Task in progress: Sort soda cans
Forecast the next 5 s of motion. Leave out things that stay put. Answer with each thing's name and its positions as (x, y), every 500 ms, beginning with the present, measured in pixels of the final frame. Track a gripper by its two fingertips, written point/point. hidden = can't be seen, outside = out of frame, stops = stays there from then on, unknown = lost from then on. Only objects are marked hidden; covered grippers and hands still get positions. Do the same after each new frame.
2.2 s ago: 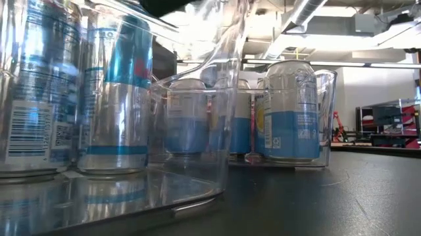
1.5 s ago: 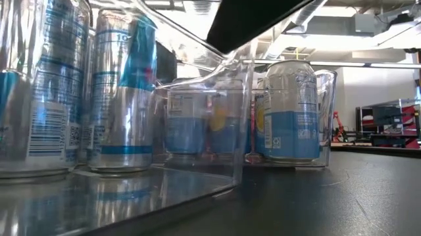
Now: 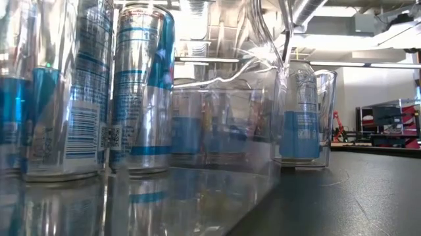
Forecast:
clear bin of Red Bull cans: (135, 113) (138, 114) (142, 114) (156, 115) (182, 115) (203, 114) (212, 114) (217, 115) (217, 115) (213, 113) (204, 110)
right gripper: outside outside outside outside (349, 16)/(357, 18) outside outside outside outside outside (401, 122)/(407, 128)

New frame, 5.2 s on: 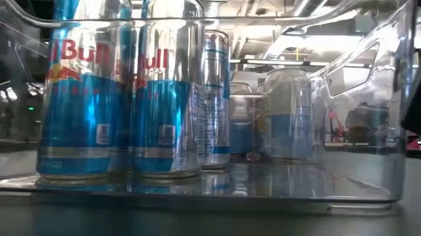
left gripper: outside outside outside outside outside outside outside (108, 39)/(104, 43) (130, 64)/(127, 67) (140, 75)/(137, 78) (146, 82)/(143, 86)
right gripper: (401, 122)/(407, 128) outside outside outside outside outside outside (265, 19)/(271, 25) (294, 40)/(300, 47) (294, 56)/(299, 62) (286, 70)/(291, 75)

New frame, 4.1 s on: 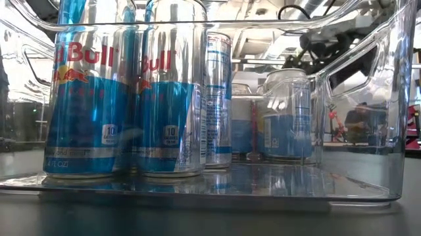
left gripper: (135, 69)/(132, 72) (141, 76)/(138, 80) (148, 84)/(144, 87) (151, 89)/(148, 93) (151, 91)/(148, 94) (149, 92)/(146, 95) (140, 94)/(137, 97) (131, 105)/(128, 108) (132, 121)/(129, 125) (143, 134)/(139, 137) (154, 138)/(151, 142)
right gripper: (300, 45)/(305, 51) (292, 59)/(297, 64) (284, 73)/(290, 77) (280, 82)/(285, 85) (280, 82)/(285, 85) (282, 82)/(288, 85) (296, 73)/(302, 77) (323, 81)/(329, 86) (337, 109)/(343, 114) (339, 133)/(344, 138) (319, 147)/(325, 151)

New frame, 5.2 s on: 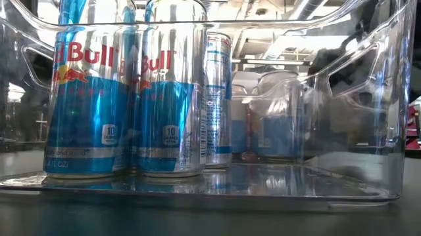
clear bin of white-and-blue cans: (237, 121) (234, 122) (231, 123) (230, 123) stops
left gripper: (158, 139)/(155, 142) (161, 139)/(157, 142) (163, 139)/(160, 142) (166, 139)/(162, 142) (167, 139)/(164, 142) stops
right gripper: (307, 151)/(312, 155) (299, 151)/(304, 155) (291, 151)/(295, 155) (287, 151)/(291, 155) (286, 151)/(290, 155) (287, 148)/(291, 152) (289, 142)/(294, 147) (288, 146)/(293, 150) (286, 147)/(291, 151) (296, 149)/(301, 153) (295, 140)/(300, 144)

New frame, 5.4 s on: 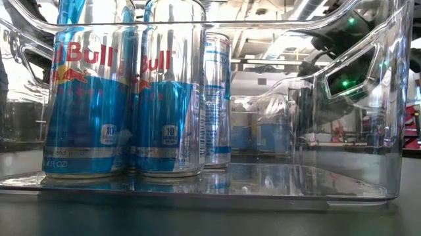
clear bin of Red Bull cans: (201, 108) (201, 108) (201, 108) (201, 108) (201, 108) (201, 108) (201, 108) (204, 109) (208, 109) (239, 116) (238, 120)
left gripper: (170, 139)/(166, 142) (169, 137)/(165, 140) (168, 134)/(164, 138) (149, 115)/(145, 119) (130, 96)/(126, 100) (85, 78)/(82, 81) (60, 73)/(57, 76) (68, 90)/(64, 93) (82, 111)/(79, 115) (130, 117)/(128, 121) (136, 118)/(133, 123)
right gripper: (293, 134)/(298, 139) (289, 133)/(293, 138) (284, 132)/(289, 137) (287, 96)/(292, 101) (289, 60)/(295, 64) (337, 35)/(344, 40) outside outside (328, 146)/(342, 164) (320, 177)/(331, 189) (305, 171)/(314, 180)

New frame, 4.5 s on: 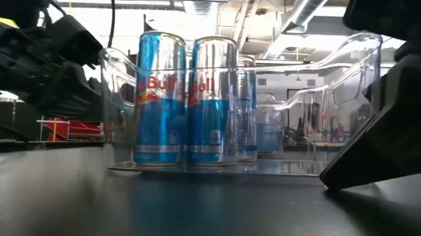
clear bin of Red Bull cans: (239, 116) (238, 120) (236, 123) (234, 123) stops
left gripper: (130, 117)/(128, 121) (136, 118)/(133, 123) (140, 121)/(138, 127) (137, 126)/(134, 132) (121, 108)/(118, 113) (117, 89)/(114, 94) (113, 70)/(110, 74) (109, 55)/(107, 58) (107, 56)/(105, 59) stops
right gripper: (320, 177)/(331, 189) (305, 171)/(314, 180) (292, 166)/(299, 173) (293, 160)/(300, 167) (307, 131)/(312, 138) (317, 95)/(322, 101) (328, 59)/(332, 65) (338, 32)/(341, 37) (345, 37)/(348, 42) (351, 41)/(354, 46) (351, 41)/(355, 46)

